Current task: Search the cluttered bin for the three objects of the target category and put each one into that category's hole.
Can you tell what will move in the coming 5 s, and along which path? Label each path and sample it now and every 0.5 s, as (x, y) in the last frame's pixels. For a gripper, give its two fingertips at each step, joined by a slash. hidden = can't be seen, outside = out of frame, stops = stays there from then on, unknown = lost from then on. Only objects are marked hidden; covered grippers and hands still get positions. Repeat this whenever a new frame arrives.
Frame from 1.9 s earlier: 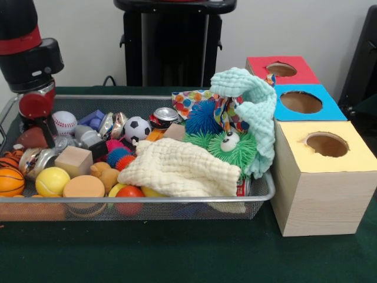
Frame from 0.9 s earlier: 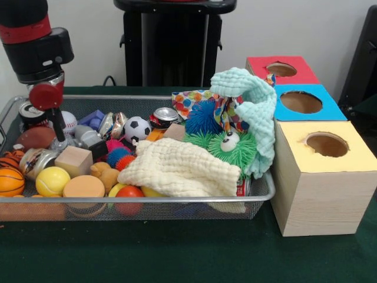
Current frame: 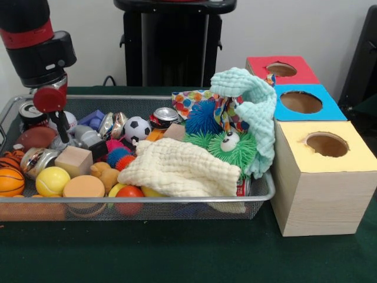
crushed clear plastic bottle: (63, 146) (63, 146) (62, 146) (62, 146) (62, 146) (62, 146) (62, 151) (62, 152) (62, 153) (62, 153) (59, 152)
crushed silver and gold can: (39, 163) (39, 163) (39, 163) (39, 163) (39, 163) (39, 163) (38, 164) (37, 164) (37, 164) (36, 162) (32, 158)
robot gripper: (66, 142)/(68, 129) (63, 139)/(64, 126) (63, 136)/(65, 123) (62, 136)/(64, 123) (62, 136)/(64, 123) (63, 140)/(65, 127) (60, 152)/(62, 139) (60, 156)/(62, 142) (60, 155)/(62, 142) (59, 154)/(62, 142) (56, 147)/(58, 138)

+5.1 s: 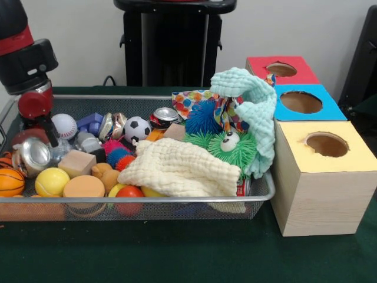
crushed silver and gold can: (32, 157) (38, 163) stops
robot gripper: (55, 146)/(57, 137) (71, 134)/(71, 129) (99, 121)/(98, 117) (80, 130)/(79, 124) (52, 136)/(53, 129) (35, 137)/(37, 127) (38, 139)/(40, 126) (57, 139)/(59, 126) (77, 142)/(78, 130) (76, 148)/(79, 137) (72, 148)/(74, 138)

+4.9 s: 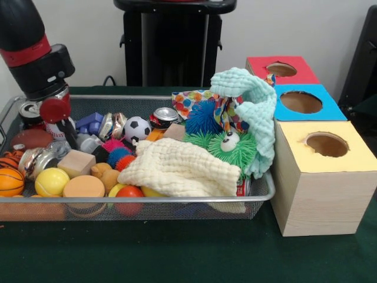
crushed clear plastic bottle: (58, 152) (58, 150) (60, 150) (61, 150) (61, 150) (61, 150) (61, 150) (63, 155) (64, 156) (63, 156) (65, 155)
white baseball: (61, 127) (62, 126) (62, 126) (62, 126) (62, 126) (64, 127) (63, 125) (66, 130) (68, 133) (75, 134) (70, 133)
robot gripper: (75, 149)/(77, 138) (44, 143)/(46, 136) (8, 136)/(11, 128) (11, 136)/(14, 127) (35, 134)/(36, 124) (50, 134)/(52, 122) (43, 140)/(46, 128) (46, 150)/(49, 137) (50, 154)/(52, 141) (64, 157)/(66, 143) (94, 156)/(96, 143)

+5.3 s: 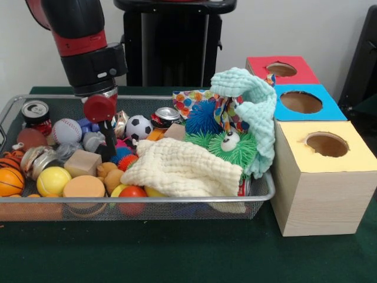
crushed clear plastic bottle: (67, 154) (67, 154) (65, 154) (63, 154) (62, 154) (63, 155) (64, 157) (66, 159) (70, 164) (74, 171) (71, 173)
crushed silver and gold can: (41, 163) (42, 163) (40, 164) (38, 164) (36, 166) (34, 167) (33, 168) (33, 168) (34, 170) (37, 172) (37, 169)
wooden cube: (83, 165) (83, 165) (83, 165) (81, 165) (81, 166) (81, 166) (81, 166) (83, 167) (93, 169) (104, 171) (105, 173)
yellow tennis ball: (54, 183) (54, 183) (54, 183) (53, 183) (52, 183) (52, 183) (52, 183) (54, 184) (60, 185) (69, 189) (76, 195)
round orange-topped block: (85, 196) (85, 196) (85, 196) (85, 196) (85, 196) (85, 196) (85, 196) (86, 196) (96, 196) (113, 196) (121, 196)
robot gripper: (112, 156)/(114, 143) (113, 156)/(114, 143) (101, 151)/(103, 138) (75, 149)/(77, 136) (61, 153)/(64, 140) (57, 157)/(61, 143) (57, 158)/(61, 144) (58, 162)/(62, 147) (62, 167)/(65, 153) (64, 173)/(68, 162) (62, 174)/(66, 164)

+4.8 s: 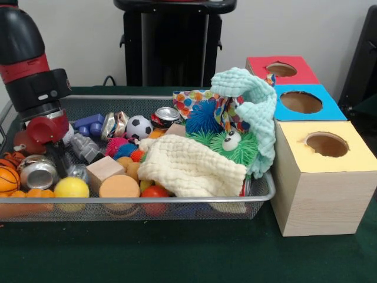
crushed clear plastic bottle: (74, 175) (68, 169) (65, 136) (50, 85) (46, 32) (62, 15) (76, 8) (97, 15) (117, 25) (129, 33) (144, 42)
crushed silver and gold can: (38, 173) (36, 164) (50, 173) stops
wooden cube: (105, 172) (104, 174) (98, 174) stops
yellow tennis ball: (71, 194) (82, 198) (78, 199) stops
robot gripper: (64, 177)/(68, 167) (60, 168)/(63, 159) (57, 135)/(58, 128) (44, 84)/(40, 78) (41, 30)/(32, 24) (56, 10)/(49, 5) (69, 2)/(64, 0) (89, 10)/(86, 4) (109, 22)/(107, 15) (120, 30)/(120, 22) (135, 39)/(135, 31)

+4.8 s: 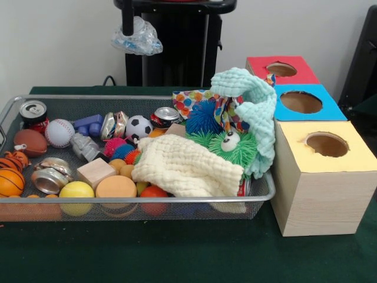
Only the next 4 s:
crushed clear plastic bottle: (137, 38) (154, 48) (172, 49) (181, 44) (189, 40) (202, 45) (214, 50) (226, 51) (231, 53)
robot gripper: (128, 35)/(127, 27) (147, 45)/(146, 37) (164, 46)/(164, 38) (173, 41)/(174, 33) (181, 37)/(181, 29) (194, 41)/(195, 34) (206, 46)/(207, 38) (217, 47)/(220, 39) (221, 47)/(227, 38)

